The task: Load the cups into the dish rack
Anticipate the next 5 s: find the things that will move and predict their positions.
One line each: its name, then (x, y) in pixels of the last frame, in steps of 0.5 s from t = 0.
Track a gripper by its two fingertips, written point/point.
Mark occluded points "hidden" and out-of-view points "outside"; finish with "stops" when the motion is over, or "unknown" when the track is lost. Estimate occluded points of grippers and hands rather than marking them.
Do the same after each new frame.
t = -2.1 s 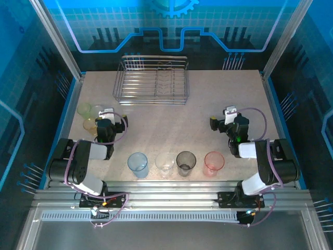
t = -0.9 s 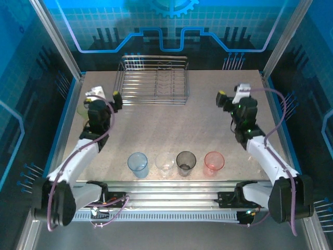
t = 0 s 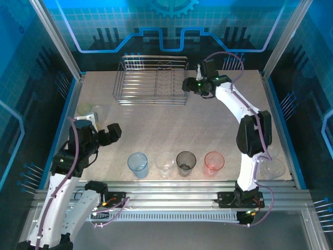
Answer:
metal wire dish rack: (152, 81) (152, 81) (152, 81) (162, 96) (172, 109) (177, 116) (179, 119) stops
robot's left gripper: (98, 133)/(117, 127) (99, 139)/(117, 133) (98, 141)/(117, 135) (98, 141)/(116, 135) (98, 143)/(115, 136) (99, 144)/(115, 136) (97, 145)/(113, 137) (87, 148)/(103, 139) (81, 151)/(97, 144) stops
robot's right gripper: (185, 87)/(195, 90) (185, 89)/(192, 90) (186, 90)/(190, 90) (194, 98)/(195, 98) (213, 122)/(214, 122) (220, 133)/(220, 133) (217, 128)/(229, 128) (193, 120)/(206, 116) (151, 140)/(161, 131) (138, 160)/(145, 151) (142, 162)/(147, 154)

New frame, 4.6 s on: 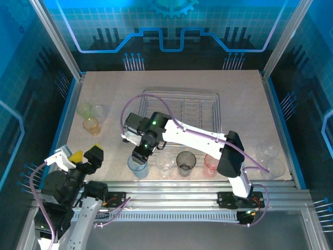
blue plastic cup: (138, 165) (138, 164) (138, 163) (145, 159) (173, 135) (186, 120) (181, 120) (174, 116) (167, 109) (161, 102) (156, 101)
robot's left gripper: (82, 151)/(97, 144) (83, 151)/(99, 144) (83, 151)/(99, 144) (97, 144)/(112, 140) (131, 124)/(139, 121) (160, 118)/(167, 120) (166, 119)/(171, 121) (170, 121)/(172, 124) (171, 124)/(175, 127) (148, 108)/(161, 107) (149, 102)/(162, 104)
robot's right gripper: (140, 161)/(146, 151) (142, 162)/(146, 155) (144, 155)/(144, 155) (143, 150)/(143, 150) (191, 126)/(192, 125) (200, 117)/(201, 117) (196, 116)/(196, 116) (191, 117)/(191, 117) (189, 118)/(190, 117) (210, 119)/(217, 120) (221, 133)/(229, 133)

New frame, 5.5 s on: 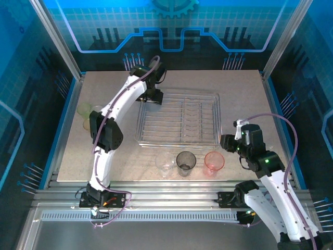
robot's left gripper: (143, 101)/(156, 103) (145, 102)/(158, 104) (144, 102)/(156, 104) (144, 102)/(156, 105) (140, 100)/(158, 104) (137, 93)/(156, 96) (127, 107)/(147, 108) (121, 130)/(139, 130) (118, 140)/(136, 139) (117, 142)/(134, 141) (117, 142)/(134, 141)
robot's right gripper: (223, 137)/(232, 137) (223, 137)/(232, 137) (223, 137)/(232, 138) (223, 135)/(233, 136) (222, 135)/(234, 135) (222, 132)/(235, 132) (205, 129)/(216, 126) (175, 145)/(184, 138) (168, 157)/(174, 147) (167, 160)/(172, 151) (167, 157)/(168, 154)

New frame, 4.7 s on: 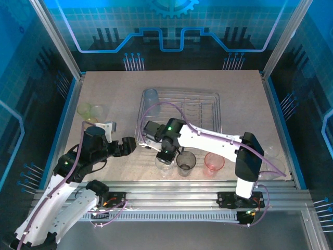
clear plastic cup: (165, 164) (163, 164) (164, 158) (166, 150) (167, 142) (168, 135) (165, 134) (162, 132) (155, 126) (148, 115) (148, 113)
robot's left gripper: (117, 142)/(134, 141) (117, 142)/(134, 141) (108, 142)/(126, 141) (120, 140)/(133, 143) (142, 135)/(148, 138) (150, 133)/(153, 138) (154, 133)/(155, 139) (155, 135)/(156, 137) (142, 130)/(151, 129) (133, 117)/(147, 116) (138, 112)/(151, 114)
robot's right gripper: (166, 160)/(169, 154) (166, 155)/(167, 155) (166, 151)/(167, 151) (173, 147)/(173, 146) (191, 129)/(192, 129) (185, 128)/(185, 128) (179, 128)/(179, 127) (174, 128)/(174, 128) (185, 123)/(193, 122) (210, 128)/(222, 125) (212, 129)/(224, 126)

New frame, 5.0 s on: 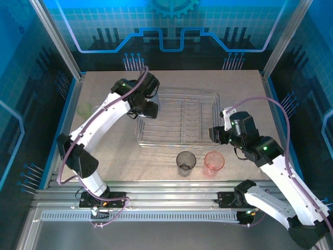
robot's left gripper: (138, 112)/(151, 114) (141, 114)/(153, 118) (142, 113)/(154, 118) (140, 112)/(153, 116) (136, 108)/(154, 114) (129, 104)/(148, 107) (125, 114)/(145, 115) (127, 125)/(145, 124) (127, 128)/(145, 127) (131, 129)/(146, 127) (131, 131)/(147, 129)
robot's right gripper: (212, 129)/(224, 126) (213, 131)/(226, 129) (215, 133)/(228, 130) (216, 133)/(228, 130) (215, 134)/(228, 131) (210, 135)/(222, 132) (193, 151)/(203, 144) (189, 158)/(199, 150) (189, 159)/(196, 151) (189, 157)/(193, 154) (192, 155)/(192, 155)

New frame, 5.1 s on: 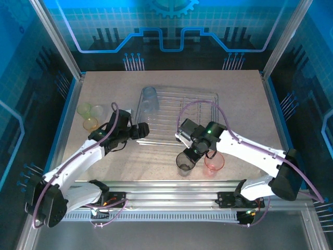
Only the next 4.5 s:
smoky gray plastic cup: (186, 163) (187, 159) (190, 151) (198, 141) (196, 141) (185, 138) (182, 128) (182, 128) (181, 128) (177, 130)
robot's left gripper: (130, 131)/(146, 128) (132, 128)/(146, 124) (135, 134)/(147, 129) (142, 141)/(153, 135) (144, 142)/(158, 136) (141, 132)/(153, 133) (156, 125)/(161, 131) (158, 125)/(159, 135) (159, 127)/(160, 138) (164, 127)/(164, 136)
robot's right gripper: (192, 155)/(192, 155) (193, 152)/(193, 152) (197, 144)/(197, 144) (210, 135)/(211, 135) (210, 136)/(210, 136) (198, 135)/(198, 135) (200, 123)/(200, 123) (199, 122)/(199, 122) (200, 123)/(200, 123) (195, 125)/(195, 124)

